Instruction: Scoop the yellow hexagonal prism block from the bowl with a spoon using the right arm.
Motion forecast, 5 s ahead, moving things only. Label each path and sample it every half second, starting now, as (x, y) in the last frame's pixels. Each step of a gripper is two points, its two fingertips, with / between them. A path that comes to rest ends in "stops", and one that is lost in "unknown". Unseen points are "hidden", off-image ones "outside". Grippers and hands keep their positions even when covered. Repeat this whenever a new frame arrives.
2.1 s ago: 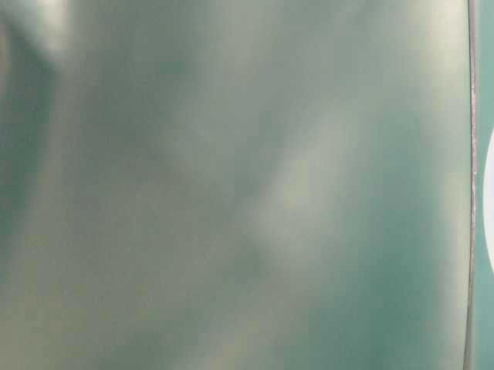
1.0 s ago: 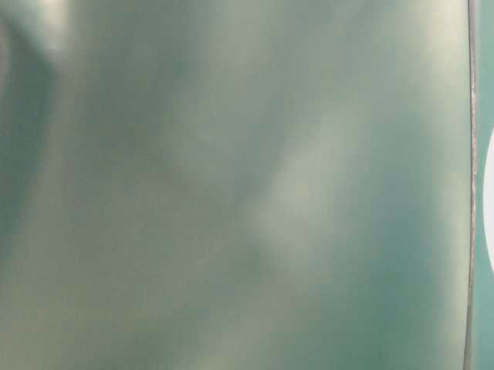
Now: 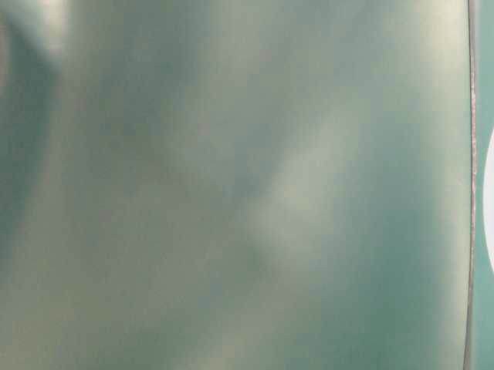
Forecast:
red plastic spoon: hidden hidden hidden hidden hidden hidden hidden hidden hidden (456, 94) (463, 104)
robot's right gripper: outside outside outside outside outside outside outside outside (415, 45)/(418, 53) (440, 96)/(441, 94) (460, 100)/(458, 96)

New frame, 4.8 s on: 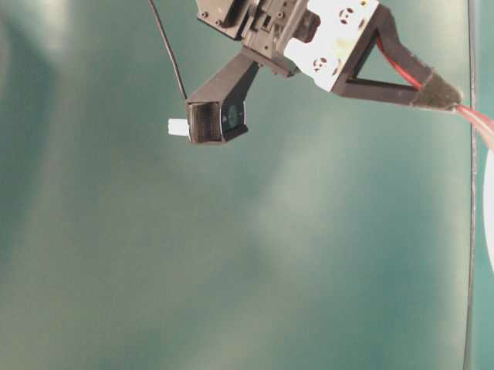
red plastic spoon: (459, 109) (469, 97) (477, 98) (485, 119) (477, 143) (484, 190) (437, 194) (438, 152) (452, 106) hidden hidden
robot's right gripper: (448, 104)/(447, 99) (487, 100)/(482, 95) outside outside outside (471, 205)/(466, 191) (406, 193)/(409, 181) (389, 152)/(398, 137) (423, 96)/(431, 81) outside outside

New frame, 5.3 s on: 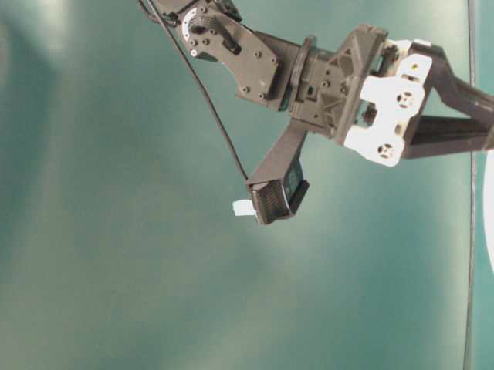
red plastic spoon: hidden hidden hidden (395, 178) (419, 124) (447, 83) hidden hidden hidden hidden hidden
robot's right gripper: outside outside/(490, 169) (470, 208)/(467, 187) (355, 174)/(365, 159) (380, 118)/(386, 107) (416, 76)/(418, 64) (475, 89)/(468, 74) outside outside (492, 213)/(484, 191) (492, 216)/(484, 194)

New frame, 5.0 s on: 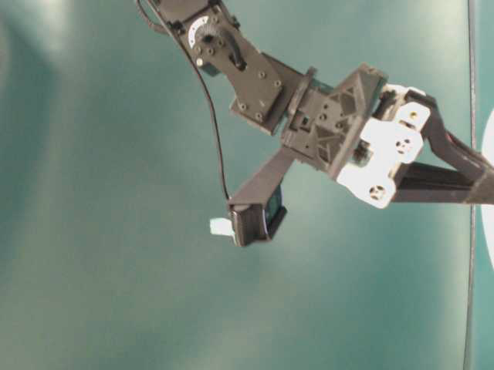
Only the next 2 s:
red plastic spoon: hidden (481, 185) (413, 159) (351, 149) (333, 147)
yellow hexagonal block: hidden hidden (415, 221) (345, 208) (326, 206)
robot's right gripper: (492, 216)/(485, 194) (462, 193)/(460, 176) (390, 145)/(398, 136) (303, 126)/(320, 122) (301, 125)/(318, 122)

